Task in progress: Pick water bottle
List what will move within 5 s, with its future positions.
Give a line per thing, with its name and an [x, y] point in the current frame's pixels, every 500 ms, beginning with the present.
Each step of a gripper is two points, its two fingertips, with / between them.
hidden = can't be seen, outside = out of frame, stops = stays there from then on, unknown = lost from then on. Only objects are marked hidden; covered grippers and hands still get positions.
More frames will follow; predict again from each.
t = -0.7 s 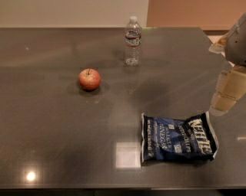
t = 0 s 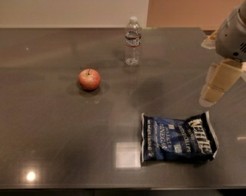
robot gripper: [205, 104]/[203, 45] [186, 92]/[188, 42] [168, 80]/[175, 38] [153, 71]/[162, 35] [141, 63]/[151, 32] [133, 56]/[142, 29] [128, 52]/[135, 28] [123, 50]/[130, 28] [123, 45]/[127, 31] [124, 41]/[126, 34] [125, 39]/[127, 33]

